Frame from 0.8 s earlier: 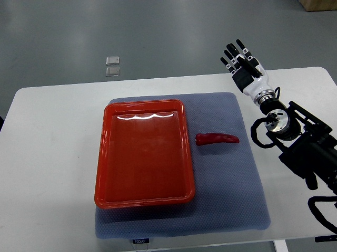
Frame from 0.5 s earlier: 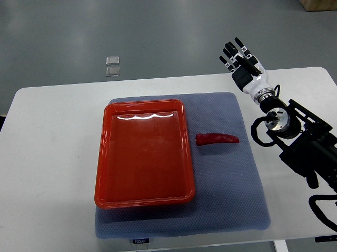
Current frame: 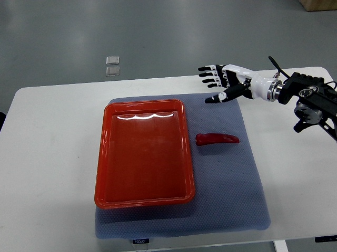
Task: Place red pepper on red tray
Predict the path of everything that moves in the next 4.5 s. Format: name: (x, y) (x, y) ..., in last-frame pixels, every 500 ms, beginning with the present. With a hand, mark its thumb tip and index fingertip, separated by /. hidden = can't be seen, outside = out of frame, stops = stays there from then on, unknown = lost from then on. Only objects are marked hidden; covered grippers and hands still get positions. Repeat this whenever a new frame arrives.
red pepper: (217, 139) (217, 139) (217, 139) (220, 139) (212, 116) (182, 107) (153, 129) (152, 140) stops
black and white robot hand: (206, 101)/(199, 69) (217, 144)/(200, 114) (217, 152)/(202, 130) (219, 147)/(206, 135) (211, 123)/(199, 112) (181, 114)/(169, 104) (152, 135)/(141, 126) (152, 147)/(133, 124) (138, 100)/(132, 65) (222, 61)/(214, 41)

